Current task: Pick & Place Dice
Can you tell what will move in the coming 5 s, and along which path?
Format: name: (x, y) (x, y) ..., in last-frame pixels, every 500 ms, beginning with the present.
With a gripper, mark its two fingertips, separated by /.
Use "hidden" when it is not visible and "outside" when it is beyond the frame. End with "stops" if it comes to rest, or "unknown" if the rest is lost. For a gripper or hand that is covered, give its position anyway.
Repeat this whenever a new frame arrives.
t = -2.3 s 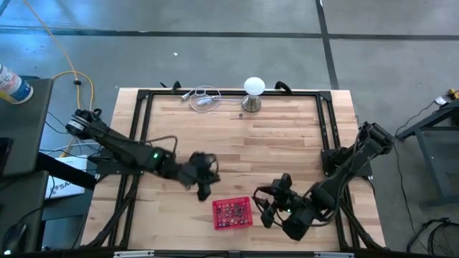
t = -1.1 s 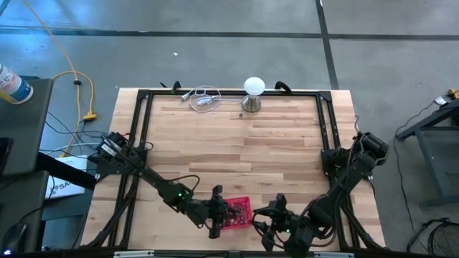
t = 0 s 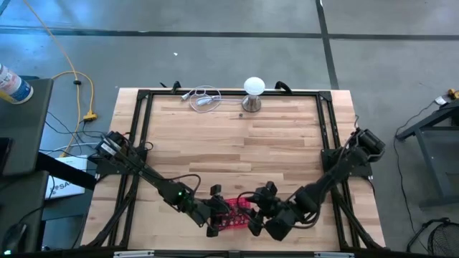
robot's left gripper: (234, 210)/(234, 217) (241, 182)/(241, 189) (235, 132)/(239, 137) (233, 114)/(236, 117) (238, 111)/(241, 114) stops
robot's right gripper: (241, 209)/(245, 201) (247, 197)/(253, 189) (257, 187)/(263, 181) (258, 177)/(265, 173) (256, 171)/(263, 167) stops

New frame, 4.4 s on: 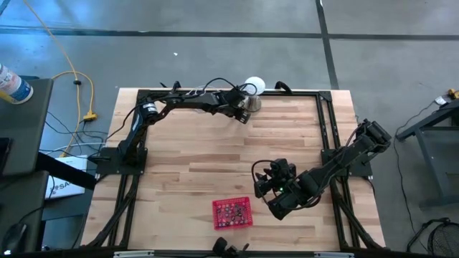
robot's left gripper: (237, 111)/(242, 114) (238, 112)/(242, 114) (238, 112)/(242, 114) (240, 115)/(242, 116) (212, 124)/(214, 127) (185, 111)/(187, 113) (169, 117)/(172, 119) (178, 122)/(181, 124) (183, 124)/(185, 126) stops
robot's right gripper: (256, 173)/(264, 169) (255, 172)/(262, 169) (253, 170)/(261, 166) (253, 170)/(260, 167) (251, 153)/(259, 149) (245, 143)/(250, 138) (246, 131)/(250, 126) (240, 124)/(244, 118) (238, 116)/(242, 111) stops

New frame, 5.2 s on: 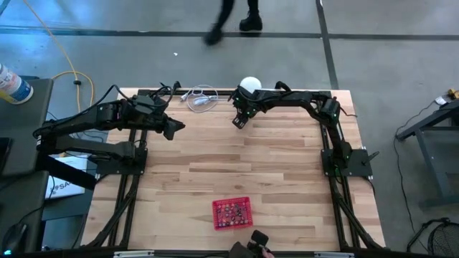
robot's left gripper: (183, 123)/(185, 125) (183, 123)/(185, 125) (183, 124)/(186, 126) (184, 126)/(186, 128) (186, 139)/(188, 142) (208, 156)/(210, 160) (209, 165)/(210, 169) (208, 169)/(209, 173) (197, 166)/(198, 169) (167, 143)/(167, 143) (165, 144)/(165, 144)
robot's right gripper: (240, 118)/(244, 114) (241, 118)/(242, 117) (237, 123)/(238, 122) (223, 151)/(224, 150) (229, 192)/(229, 191) (245, 228)/(246, 225) (236, 219)/(238, 215) (232, 222)/(237, 212) (234, 214)/(235, 210) (251, 184)/(251, 184) (281, 164)/(281, 164)

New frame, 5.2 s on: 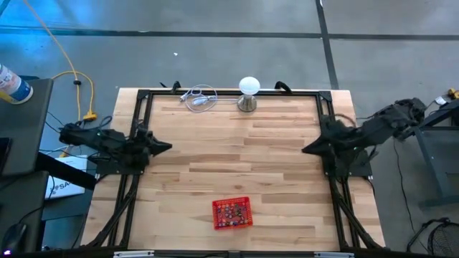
robot's right gripper: (297, 156)/(297, 156) (308, 161)/(308, 161) (296, 164)/(296, 164) (289, 163)/(289, 163) (285, 160)/(285, 160) stops

